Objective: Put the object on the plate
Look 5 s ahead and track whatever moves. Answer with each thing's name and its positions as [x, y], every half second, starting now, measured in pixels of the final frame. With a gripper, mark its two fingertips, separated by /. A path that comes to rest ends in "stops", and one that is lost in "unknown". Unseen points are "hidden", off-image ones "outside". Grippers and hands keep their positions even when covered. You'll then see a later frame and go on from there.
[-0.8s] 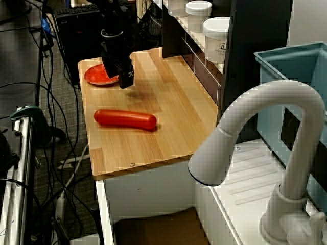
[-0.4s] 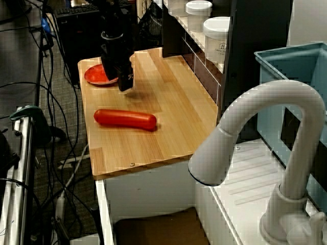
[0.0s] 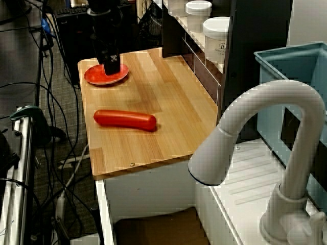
red sausage: [125, 119] [125, 119] [125, 119] [126, 118] [126, 118] [127, 117] [125, 88] [121, 58] [109, 48] [108, 51] [109, 58]
black robot gripper: [113, 73]/[102, 63] [102, 85]/[100, 72] [96, 96]/[99, 83] [101, 107]/[104, 94] [107, 117]/[109, 104] [113, 127]/[113, 114] [114, 101]/[112, 89] [113, 71]/[107, 61] [102, 59]/[98, 50] [102, 63]/[97, 53] [102, 69]/[98, 59]

